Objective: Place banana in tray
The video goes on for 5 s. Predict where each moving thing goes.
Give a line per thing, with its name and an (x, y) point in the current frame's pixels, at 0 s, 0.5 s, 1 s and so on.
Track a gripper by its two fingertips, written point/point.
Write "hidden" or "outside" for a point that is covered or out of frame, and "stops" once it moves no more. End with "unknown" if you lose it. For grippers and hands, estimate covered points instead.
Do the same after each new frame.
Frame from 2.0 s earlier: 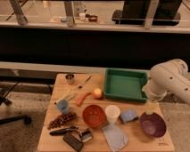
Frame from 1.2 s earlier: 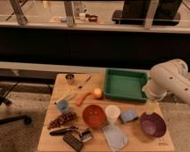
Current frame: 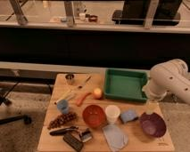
robot's right gripper: (148, 111)/(143, 90) (148, 111)/(143, 90) (148, 111)/(143, 90) (148, 112)/(142, 90) (145, 111)/(140, 90) (140, 111)/(135, 89) (134, 111)/(131, 89) (127, 111)/(125, 89) (120, 111)/(119, 89) (114, 110)/(114, 89) (108, 110)/(108, 89)

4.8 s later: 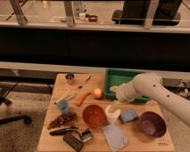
robot's right gripper: (110, 110)/(110, 89) (104, 109)/(105, 88) (101, 108)/(101, 87) (94, 108)/(94, 87) (88, 106)/(88, 86) (83, 104)/(82, 84) (78, 101)/(77, 81) (74, 100)/(72, 81) (72, 101)/(70, 82) (71, 100)/(69, 81) (70, 99)/(68, 81)

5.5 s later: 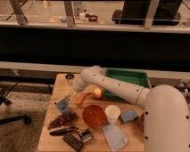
yellow banana: (64, 96) (64, 96) (64, 96) (64, 96) (64, 96) (64, 97) (64, 97) (63, 98) (62, 97) (62, 93) (68, 86)
white plastic utensil: (70, 97) (70, 97) (70, 97) (70, 97) (70, 98) (69, 99) (69, 100) (69, 100) (68, 100) (68, 97) (74, 90)
robot's right gripper: (70, 100)/(68, 83) (69, 100)/(67, 83) (69, 101)/(66, 85) (68, 103)/(65, 86) (67, 104)/(64, 87) (66, 102)/(64, 92) (66, 98)/(65, 96) (65, 97)/(65, 96) (64, 97)/(64, 96) (63, 92)/(63, 91) (70, 85)/(70, 83)

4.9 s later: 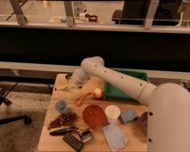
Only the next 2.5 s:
yellow banana: (66, 87) (77, 83) (87, 78) (98, 73) (106, 73) (110, 75)
white plastic utensil: (72, 91) (82, 88) (92, 84) (102, 80) (109, 81) (112, 82)
robot's right gripper: (69, 86)/(69, 85) (78, 80)/(78, 79) (89, 76)/(89, 75) (100, 73)/(100, 72) (108, 73)/(109, 72) (111, 75)/(112, 74)

